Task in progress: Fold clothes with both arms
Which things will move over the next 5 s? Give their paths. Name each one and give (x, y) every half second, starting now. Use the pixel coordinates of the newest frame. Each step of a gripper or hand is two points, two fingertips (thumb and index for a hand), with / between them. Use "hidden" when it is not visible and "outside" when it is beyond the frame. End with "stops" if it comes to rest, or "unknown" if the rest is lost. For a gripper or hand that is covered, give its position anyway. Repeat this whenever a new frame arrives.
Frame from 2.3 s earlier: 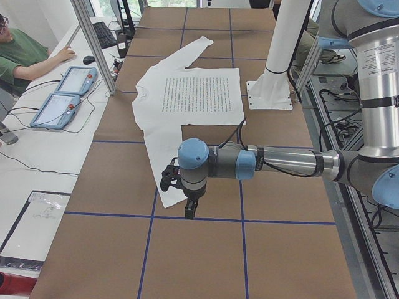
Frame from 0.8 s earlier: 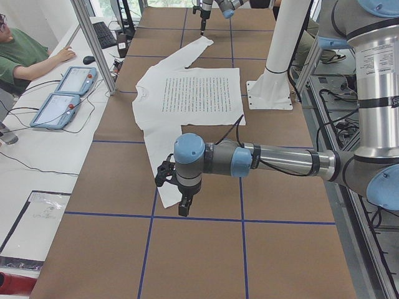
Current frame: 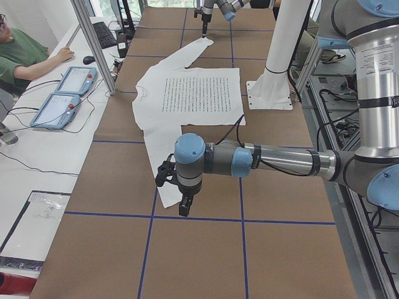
hand on the left: outside outside outside outside (41, 53)/(47, 56) (34, 41)/(37, 42) (22, 23)/(20, 20) (15, 12)/(9, 7) (13, 11)/(6, 6) (11, 12)/(4, 6) (10, 14)/(3, 9)
robot's right gripper: (203, 38)/(203, 34) (204, 39)/(204, 35) (203, 40)/(203, 38) (203, 38)/(203, 38) (200, 32)/(201, 32) (191, 24)/(191, 24) (178, 21)/(178, 21) (166, 38)/(166, 38) (162, 71)/(163, 71) (164, 88)/(164, 87) (160, 91)/(163, 85)

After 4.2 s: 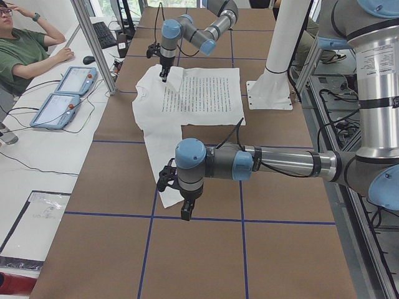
hand on the left: (12, 11)/(5, 5) (11, 13)/(4, 7) (9, 15)/(2, 10) (8, 17)/(1, 12) (8, 17)/(1, 12) (10, 16)/(4, 12) (12, 16)/(6, 11) (12, 13)/(8, 8) stops
robot's left gripper: (188, 217)/(195, 195) (188, 216)/(195, 195) (169, 201)/(179, 181) (152, 185)/(164, 167) (148, 181)/(161, 163) (153, 178)/(166, 161) (157, 181)/(168, 164) (163, 181)/(170, 165) (173, 195)/(178, 178) (182, 202)/(186, 186) (185, 201)/(189, 188)
robot's right gripper: (164, 82)/(165, 81) (162, 90)/(164, 88) (156, 86)/(161, 78) (152, 67)/(155, 58) (153, 47)/(154, 39) (167, 25)/(165, 19) (187, 10)/(183, 4) (199, 4)/outside stops

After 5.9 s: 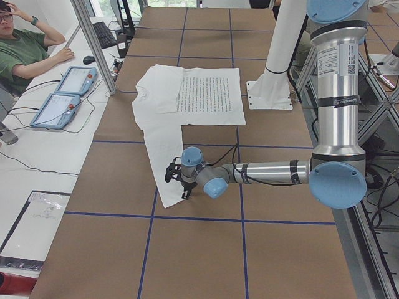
white long-sleeved printed shirt: (181, 112) (182, 109) (183, 107) (184, 104) (185, 100) (187, 98) stops
robot's left gripper: (187, 197)/(189, 190) (188, 189)/(188, 189) (179, 164)/(179, 163) (160, 115)/(160, 115) (160, 74)/(160, 74) (172, 61)/(172, 61) (183, 63)/(183, 63) (191, 69)/(192, 62) (192, 74)/(195, 62) (182, 87)/(188, 75) (171, 101)/(180, 90)
robot's right gripper: (200, 4)/outside (200, 4)/outside (200, 4)/outside (200, 4)/outside (200, 4)/outside (200, 4)/outside (201, 4)/outside (200, 4)/outside (193, 6)/(191, 1) (185, 26)/(183, 19) (183, 54)/(182, 46)

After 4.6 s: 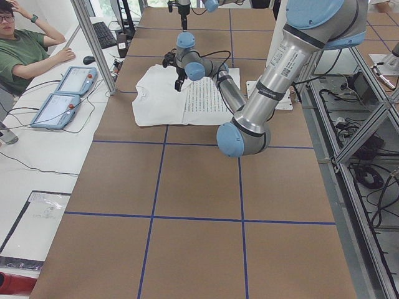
hand on the left: (12, 11)/(6, 1) (13, 16)/(7, 7) (14, 21)/(7, 13) (14, 23)/(8, 16) (14, 23)/(8, 15) (14, 22)/(8, 14) (13, 17)/(7, 6) (13, 16)/(7, 5) (14, 22)/(9, 13) (14, 20)/(9, 10) (13, 18)/(9, 7)
robot's left gripper: (179, 91)/(186, 79) (169, 105)/(178, 94) (165, 112)/(176, 101) (165, 112)/(176, 101) (165, 112)/(176, 101) stops
robot's right gripper: (184, 34)/(183, 27) (182, 61)/(181, 52) (179, 82)/(179, 72) (179, 91)/(179, 83) (180, 92)/(181, 85) (181, 92)/(181, 87) (181, 89)/(181, 89) (179, 83)/(179, 82) (178, 72)/(178, 72) (178, 70)/(178, 69) (179, 71)/(178, 64)

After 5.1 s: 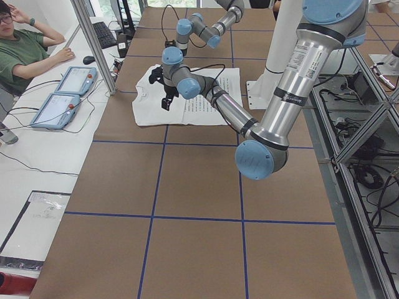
hand on the left: (13, 17)/(9, 7) (13, 20)/(8, 12) (13, 23)/(8, 16) stops
robot's left gripper: (168, 110)/(177, 98) (177, 109)/(183, 96) (201, 110)/(203, 96) (225, 115)/(224, 102) (237, 121)/(236, 108) (242, 125)/(240, 112) (243, 125)/(242, 114) (243, 125)/(242, 115) (243, 124)/(242, 116) (243, 121)/(242, 118) (243, 115)/(243, 114)
robot's right gripper: (179, 71)/(179, 64) (192, 63)/(192, 55) (212, 62)/(212, 55) (225, 66)/(225, 60) (229, 67)/(229, 61) stops

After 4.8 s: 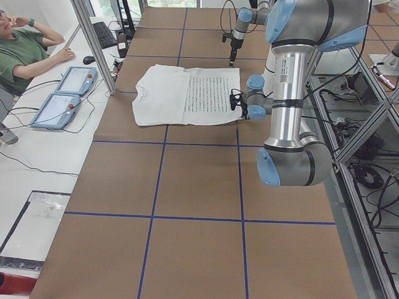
robot's left gripper: (243, 117)/(243, 117) (243, 114)/(243, 114) (243, 113)/(243, 113) (243, 113)/(243, 113) (243, 113)/(243, 113) (243, 113)/(243, 112) (245, 107)/(245, 107) (252, 92)/(252, 92) (242, 81)/(242, 80) (217, 80)/(217, 79) (191, 85)/(191, 84)
robot's right gripper: (230, 66)/(230, 60) (234, 67)/(235, 62) (235, 70)/(236, 66) (235, 70)/(236, 67) (235, 71)/(236, 67) (235, 70)/(236, 69) (238, 64)/(238, 64) (243, 46)/(243, 46) (236, 36)/(236, 36) (215, 32)/(215, 32) (197, 31)/(197, 31)

